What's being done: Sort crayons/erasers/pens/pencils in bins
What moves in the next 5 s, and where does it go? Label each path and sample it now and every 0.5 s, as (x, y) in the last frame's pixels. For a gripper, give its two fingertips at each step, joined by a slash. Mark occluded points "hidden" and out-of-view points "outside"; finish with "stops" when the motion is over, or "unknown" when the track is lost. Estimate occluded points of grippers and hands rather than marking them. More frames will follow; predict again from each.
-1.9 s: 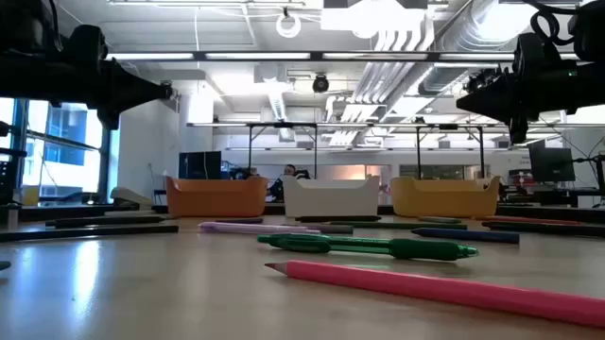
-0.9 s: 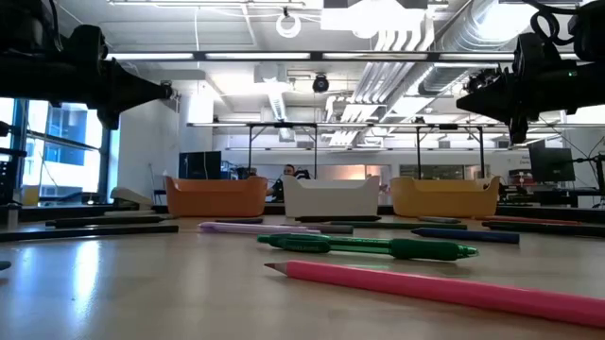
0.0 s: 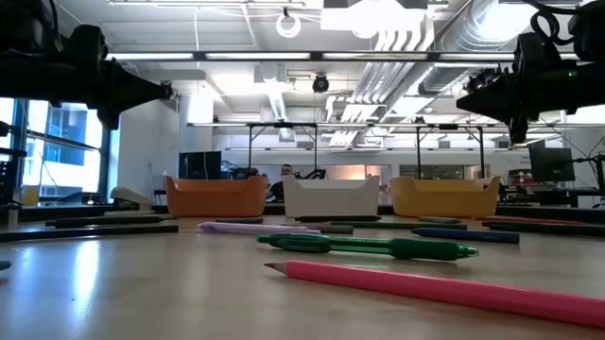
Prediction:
red-orange pencil: (526, 220) (526, 220) (526, 220) (526, 220) (526, 220) (525, 220) (524, 220) (522, 220) (475, 176) (358, 129) (330, 161)
robot's right gripper: (456, 105)/(456, 105) (462, 48)/(462, 48) (447, 96)/(447, 96) (488, 161)/(488, 161) (513, 201)/(513, 201) (521, 218)/(532, 217) (517, 226)/(524, 226) (515, 222)/(517, 222) (448, 170)/(449, 170) (354, 131)/(354, 131) (324, 169)/(324, 169)

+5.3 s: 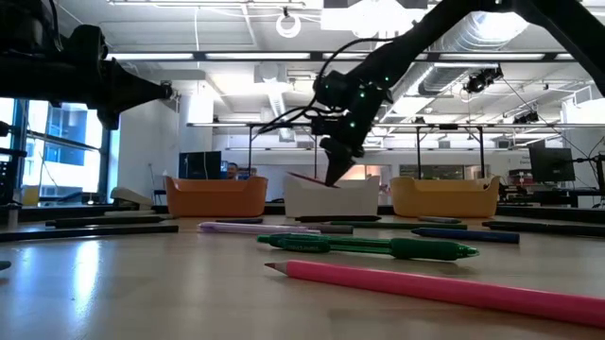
red-orange pencil: (313, 180) (325, 188) hidden hidden hidden hidden hidden hidden hidden hidden hidden
robot's left gripper: (166, 93)/(166, 93) (166, 92)/(166, 92) (166, 92)/(166, 92) (166, 93)/(166, 92) (166, 91)/(166, 91) (166, 85)/(166, 85) (180, 110)/(180, 110) (165, 155)/(165, 155) (163, 189)/(164, 188) (154, 210)/(160, 210) (153, 216)/(156, 216)
robot's right gripper: (329, 184)/(329, 184) (338, 193)/(339, 193) (338, 198)/(339, 198) (336, 171)/(337, 171) (320, 141)/(320, 141) (344, 117)/(344, 117) (354, 113)/(354, 113) stops

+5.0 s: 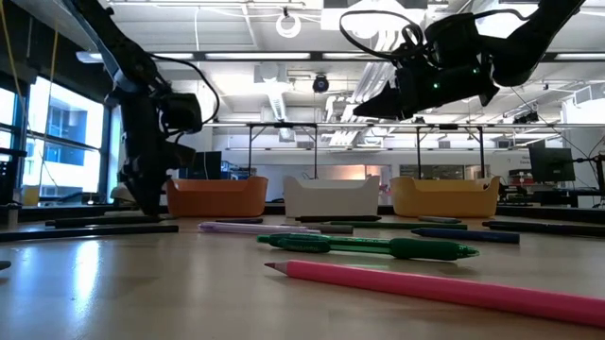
olive-tan crayon: (153, 216) (157, 213) (182, 187) (245, 126) (264, 98) (268, 87) (272, 81) (275, 80) (279, 79) stops
robot's left gripper: (153, 216)/(156, 216) (158, 216)/(159, 216) (188, 184)/(188, 183) (253, 119)/(253, 117) (265, 93)/(265, 91) (269, 85)/(269, 83) (272, 70)/(272, 68) (282, 75)/(282, 72) stops
robot's right gripper: (353, 112)/(353, 112) (353, 115)/(353, 115) (354, 120)/(354, 120) (327, 115)/(327, 115) (296, 80)/(296, 94) (278, 61)/(280, 82) (277, 62)/(279, 79) (278, 64)/(279, 75) (279, 66)/(279, 72) (279, 61)/(281, 73) (282, 60)/(283, 72)

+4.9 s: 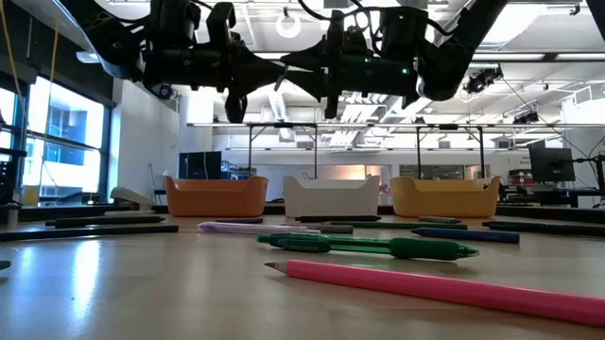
olive-tan crayon: (282, 76) (282, 75) (301, 75) (363, 94) hidden hidden hidden hidden hidden hidden hidden
robot's left gripper: (281, 73)/(281, 70) (281, 72)/(281, 69) (276, 70)/(276, 63) (259, 102)/(259, 102) (248, 102)/(248, 102) (249, 101)/(249, 101) (248, 103)/(248, 103) (247, 106)/(247, 106) (248, 105)/(248, 105) (248, 114)/(248, 114) (248, 115)/(248, 115)
robot's right gripper: (282, 59)/(283, 72) (282, 64)/(282, 65) (292, 50)/(292, 52) (363, 98)/(363, 99) (428, 169)/(428, 169) (437, 204)/(437, 203) (438, 200)/(441, 197) (406, 156)/(406, 156) (415, 162)/(415, 162) (479, 184)/(480, 184) (532, 200)/(546, 207)

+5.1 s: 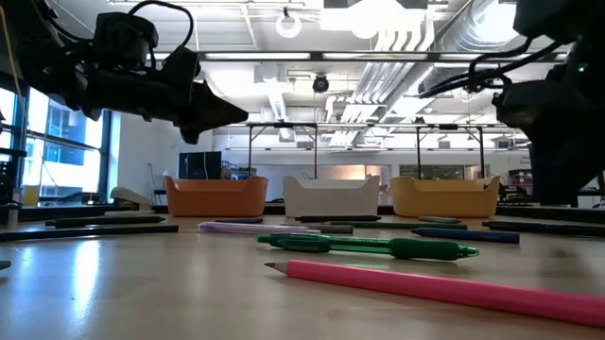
black pen: (550, 229) (527, 212) (503, 195) (472, 173) (411, 131) (350, 90) (328, 82) (322, 74) (306, 77) (288, 82) (255, 128)
robot's left gripper: (248, 115)/(248, 115) (247, 116)/(247, 116) (247, 118)/(247, 118) (246, 121)/(246, 121) (268, 84)/(268, 83) (308, 73)/(311, 60) (311, 79)/(316, 63) (318, 57)/(323, 41) (322, 45)/(323, 43) (305, 46)/(306, 44) (249, 115)/(250, 115)
robot's right gripper: (542, 198)/(556, 203) (600, 234)/outside (601, 243)/(603, 243) (450, 181)/(451, 182) (362, 99)/(362, 100) (342, 95)/(342, 96) (327, 94)/(327, 96) (323, 87)/(322, 89) (322, 85)/(319, 93) (322, 96)/(318, 117) (321, 114)/(320, 118)

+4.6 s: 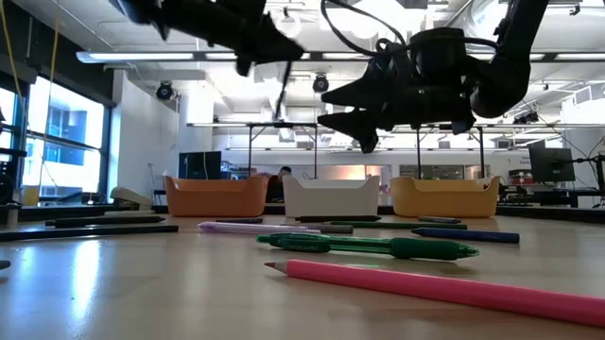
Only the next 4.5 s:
black pen: (285, 83) (248, 140) (233, 180) hidden hidden hidden hidden hidden hidden hidden
robot's left gripper: (294, 54)/(295, 53) (245, 129)/(246, 129) (237, 174)/(238, 175) (236, 182)/(238, 184) (237, 157)/(240, 159) (254, 134)/(254, 134) (234, 163)/(234, 163) (149, 191)/(149, 190) (83, 230)/(83, 231) (82, 245)/(82, 246)
robot's right gripper: (322, 100)/(318, 120) (321, 116)/(321, 116) (321, 116)/(321, 117) (321, 117)/(321, 117) (321, 117)/(321, 117) (333, 116)/(333, 116) (348, 117)/(348, 117) (346, 110)/(346, 110) stops

